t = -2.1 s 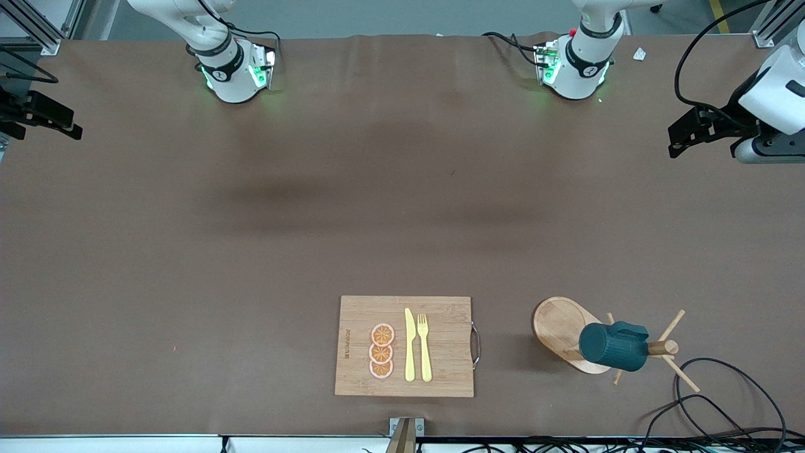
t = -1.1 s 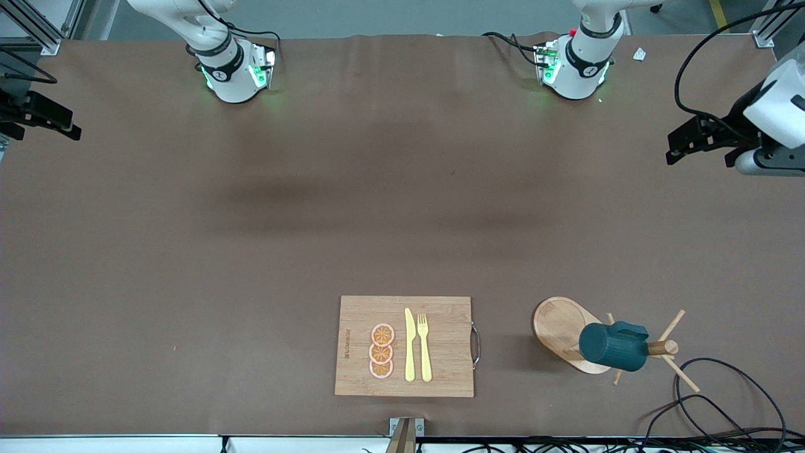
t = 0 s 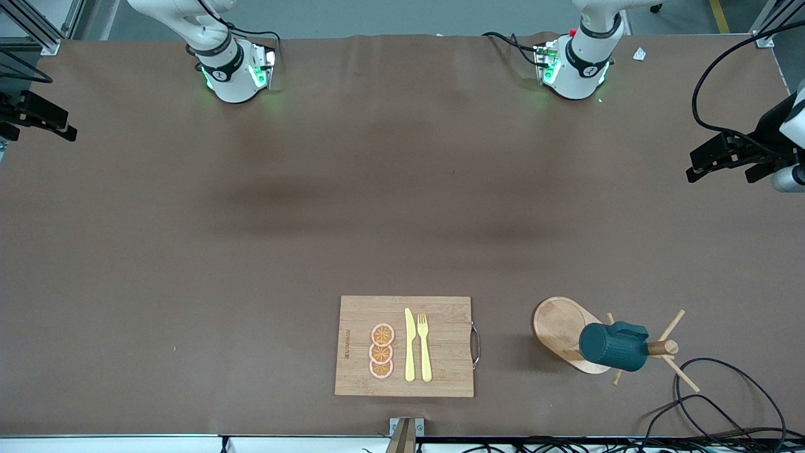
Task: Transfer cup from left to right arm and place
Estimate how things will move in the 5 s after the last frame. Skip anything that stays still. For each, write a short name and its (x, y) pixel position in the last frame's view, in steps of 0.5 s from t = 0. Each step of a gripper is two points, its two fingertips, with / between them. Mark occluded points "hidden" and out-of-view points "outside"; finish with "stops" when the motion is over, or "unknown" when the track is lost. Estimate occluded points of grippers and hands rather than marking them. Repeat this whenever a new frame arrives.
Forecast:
robot's left gripper: (690, 178)/(744, 178) (686, 193)/(737, 194) (696, 219)/(735, 209) (659, 275)/(680, 250) (650, 315)/(647, 278) (649, 331)/(636, 292) (635, 345)/(619, 307) (628, 356)/(612, 317) (624, 359)/(608, 321) (619, 362)/(603, 324) (618, 361)/(604, 329)

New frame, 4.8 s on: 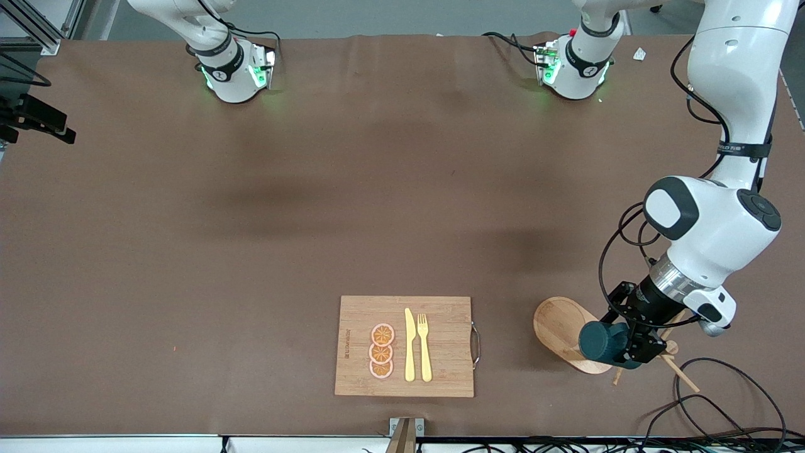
dark teal cup: (613, 345) (610, 347) (592, 340) (529, 315) (464, 288) (416, 258) (401, 233) (400, 213) (398, 215) (397, 220) (395, 224)
robot's left gripper: (618, 361)/(604, 327) (617, 364)/(603, 331) (598, 357)/(584, 323) (538, 334)/(532, 301) (452, 296)/(463, 270) (397, 262)/(419, 246) (381, 224)/(408, 211) (382, 215)/(410, 205) (382, 218)/(409, 211) (379, 224)/(410, 219) (379, 202)/(410, 196)
robot's right gripper: (18, 138)/(72, 139) (18, 138)/(71, 139) (18, 137)/(72, 138) (19, 137)/(73, 138) (31, 148)/(83, 149) (50, 169)/(98, 171) (49, 198)/(94, 201) (67, 207)/(112, 207) (130, 223)/(171, 225) (167, 232)/(206, 234) (207, 234)/(246, 234)

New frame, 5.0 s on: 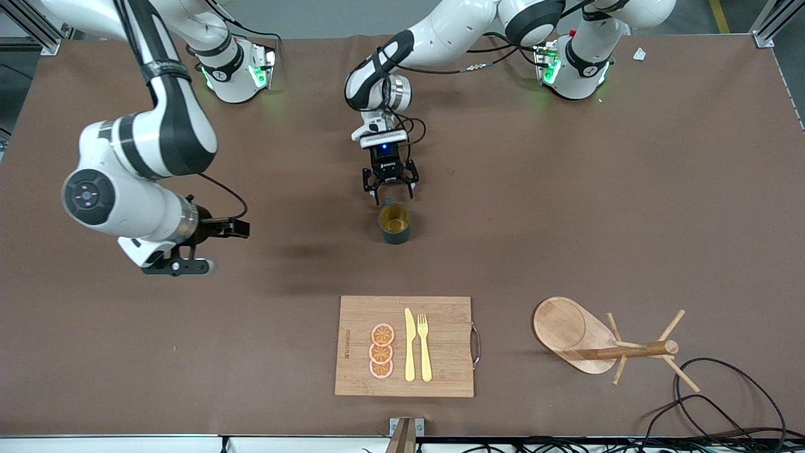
dark teal cup: (395, 224) (395, 224) (395, 224) (395, 224) (395, 224) (385, 224) (338, 226) (257, 228) (198, 227) (173, 226) (183, 228)
robot's left gripper: (379, 203)/(410, 197) (382, 167)/(411, 156) (385, 133)/(413, 119) (406, 101)/(432, 83) (424, 72)/(450, 52) (438, 69)/(463, 46) (459, 76)/(486, 47) (499, 130)/(528, 95) (563, 182)/(602, 148) (616, 198)/(664, 171) (679, 189)/(732, 173)
robot's right gripper: (206, 234)/(245, 234) (266, 233)/(302, 228) (311, 225)/(346, 221) (347, 221)/(380, 218) (364, 225)/(389, 223) (376, 226)/(378, 226) (322, 236)/(323, 235) (242, 236)/(243, 235) (169, 245)/(170, 243) (160, 239)/(160, 238) (171, 239)/(171, 238)

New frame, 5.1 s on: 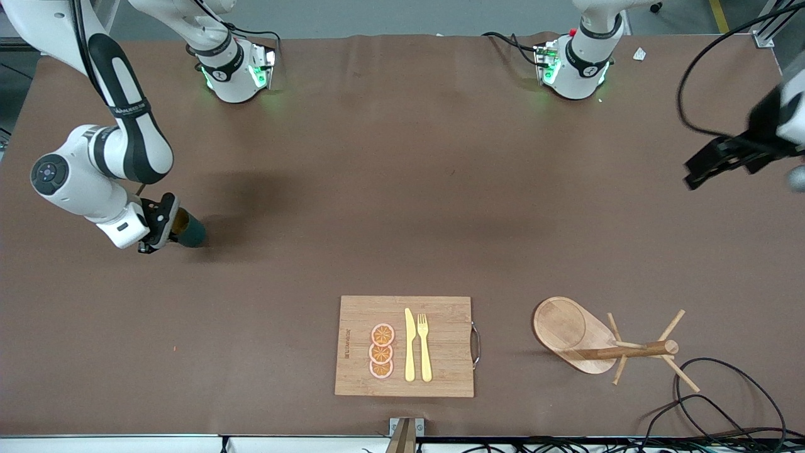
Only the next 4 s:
robot's left gripper: (691, 184)/(745, 170) (751, 137)/outside (742, 129)/(802, 129) (741, 119)/(801, 119) (739, 116)/(799, 116) (738, 114)/(797, 114) (716, 116)/(775, 118) (698, 123)/(756, 126) (691, 121)/(749, 125)
robot's right gripper: (172, 240)/(173, 238) (179, 241)/(181, 235) (169, 244)/(180, 214) (140, 238)/(167, 210) (98, 223)/(136, 199) (59, 208)/(106, 195) (25, 189)/(77, 178) (20, 160)/(72, 152) (16, 140)/(71, 131)

